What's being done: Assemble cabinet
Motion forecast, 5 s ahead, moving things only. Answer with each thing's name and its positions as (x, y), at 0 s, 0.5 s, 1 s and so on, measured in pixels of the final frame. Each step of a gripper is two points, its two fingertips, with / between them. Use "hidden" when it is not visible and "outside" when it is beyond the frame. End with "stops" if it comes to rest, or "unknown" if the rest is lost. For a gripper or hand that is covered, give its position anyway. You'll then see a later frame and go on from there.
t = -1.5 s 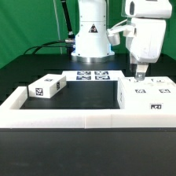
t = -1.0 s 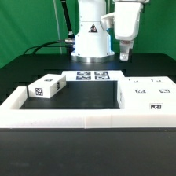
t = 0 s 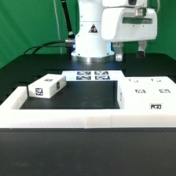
white cabinet body with doors: (149, 94) (149, 94) (149, 94) (149, 94) (149, 94) (149, 94) (149, 94) (147, 93) (145, 93) (144, 91) (143, 86)
gripper: (122, 61)/(140, 59) (121, 68)/(147, 66) (122, 75)/(151, 72) (122, 85)/(152, 83) (122, 85)/(152, 82) (121, 93)/(151, 90) (121, 95)/(151, 93) (129, 95)/(143, 94) (133, 95)/(134, 95) (133, 91)/(133, 91) (133, 73)/(133, 73)

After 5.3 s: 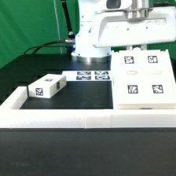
gripper: (135, 65)/(135, 65) (136, 62)/(136, 62) (135, 54)/(135, 54) (139, 49)/(139, 49) (142, 45)/(143, 45) (140, 46)/(146, 45) (127, 48)/(153, 46) (85, 62)/(117, 60) (75, 64)/(106, 62) (58, 65)/(89, 64) (38, 67)/(69, 65)

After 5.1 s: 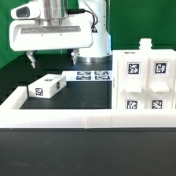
white rectangular cabinet top: (48, 86) (48, 86) (48, 86) (48, 86) (47, 86) (62, 72) (75, 59) (87, 46) (100, 32) (118, 29) (135, 26)
gripper: (38, 67)/(69, 66) (31, 69)/(60, 69) (34, 78)/(62, 79) (33, 84)/(61, 85) (37, 84)/(57, 85) (51, 71)/(72, 71) (71, 51)/(93, 49) (75, 47)/(98, 45) (87, 34)/(111, 32) (110, 23)/(137, 21) (119, 22)/(146, 20)

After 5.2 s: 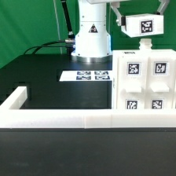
white cabinet body with doors: (145, 83) (145, 83) (145, 83) (145, 83) (146, 83) (146, 83) (146, 83) (147, 82) (146, 82) (147, 82) (149, 82)
white rectangular cabinet top: (142, 25) (144, 30) (146, 34) (148, 39) (149, 39) (148, 39) (147, 39) (146, 39) (146, 39) (148, 39) (151, 38)
gripper: (124, 25)/(152, 22) (129, 30)/(157, 27) (131, 32)/(160, 29) (130, 38)/(159, 35) (131, 38)/(159, 35) (131, 38)/(160, 35) (131, 37)/(160, 36) (134, 36)/(161, 37) (138, 36)/(156, 39) (144, 35)/(153, 39) (150, 34)/(155, 41)

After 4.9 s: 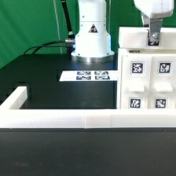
gripper: (150, 34)/(154, 40) (149, 25)/(159, 29) (149, 26)/(166, 30) (147, 26)/outside (141, 27)/outside (137, 30)/outside (139, 33)/(168, 26) (142, 34)/(161, 26) (147, 36)/(153, 28) (146, 41)/(151, 34) (144, 40)/(152, 35)

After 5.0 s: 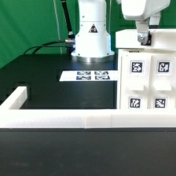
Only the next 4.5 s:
white cabinet body with doors: (149, 82) (147, 82) (146, 82) (146, 82) (148, 82) (149, 81) (149, 81) (148, 80) (146, 81) (144, 81)
white rectangular cabinet top: (149, 39) (149, 40) (149, 40) (147, 40) (148, 40) (150, 40) (152, 39) (153, 38) (150, 40) (146, 41)
gripper: (144, 40)/(152, 35) (137, 40)/(157, 36) (134, 39)/(160, 37) (133, 38)/(162, 37) (137, 38)/(164, 38) (143, 38)/(164, 39) (150, 37)/(162, 39) (158, 35)/(159, 37) (160, 34)/(160, 36) (165, 22)/(165, 22)

